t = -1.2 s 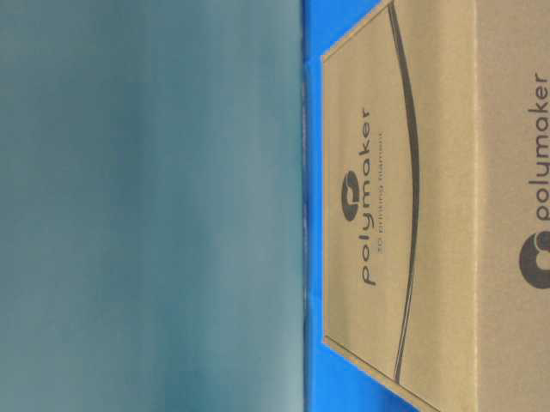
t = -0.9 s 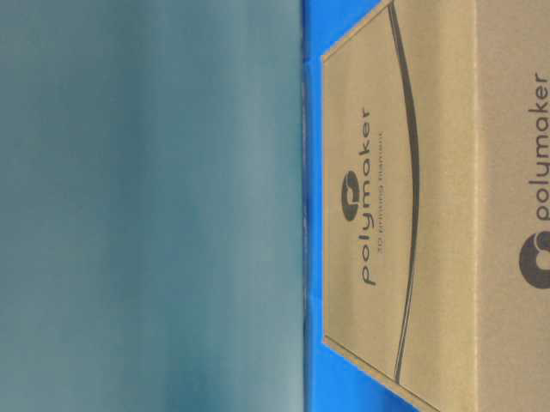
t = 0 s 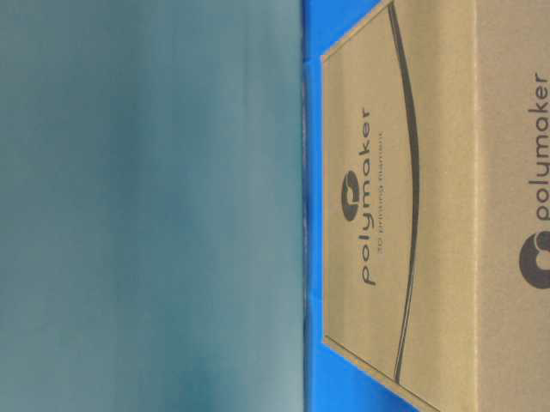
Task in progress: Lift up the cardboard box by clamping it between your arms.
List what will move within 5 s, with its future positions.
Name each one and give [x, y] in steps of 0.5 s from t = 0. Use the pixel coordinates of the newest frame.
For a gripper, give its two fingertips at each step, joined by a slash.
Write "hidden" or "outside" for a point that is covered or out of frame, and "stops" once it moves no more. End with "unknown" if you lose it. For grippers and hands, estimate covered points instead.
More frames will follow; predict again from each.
brown Polymaker cardboard box: [445, 204] [445, 204] [445, 204] [445, 207] [445, 210] [446, 204] [332, 199] [91, 199] [67, 198] [44, 197] [67, 195]
left gripper: outside outside outside [406, 394]/[431, 409] [396, 381]/[420, 403] [392, 375]/[417, 397] [361, 369]/[387, 398] outside outside outside outside
right gripper: outside outside outside outside [392, 23]/[415, 4] [389, 19]/[413, 0] [365, 12]/[387, 0] outside outside outside outside

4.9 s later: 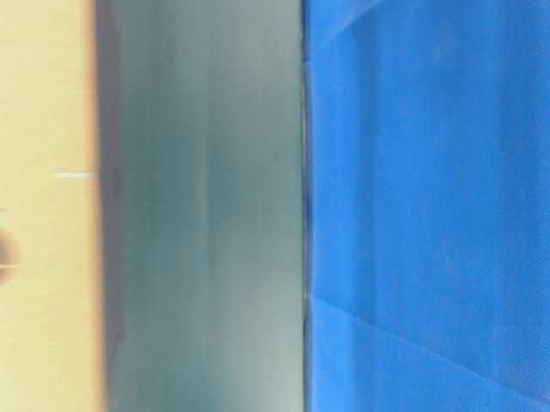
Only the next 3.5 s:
brown Polymaker cardboard box: [26, 196] [227, 194] [392, 194] [422, 201] [440, 204] [440, 200] stops
left gripper: outside outside [315, 370]/[338, 397] [360, 375]/[387, 400] [391, 382]/[418, 404] [400, 392]/[425, 410] outside outside
right gripper: outside outside [307, 12]/[328, 0] [356, 18]/[379, 2] [385, 17]/[409, 2] [386, 4]/[410, 0] outside outside

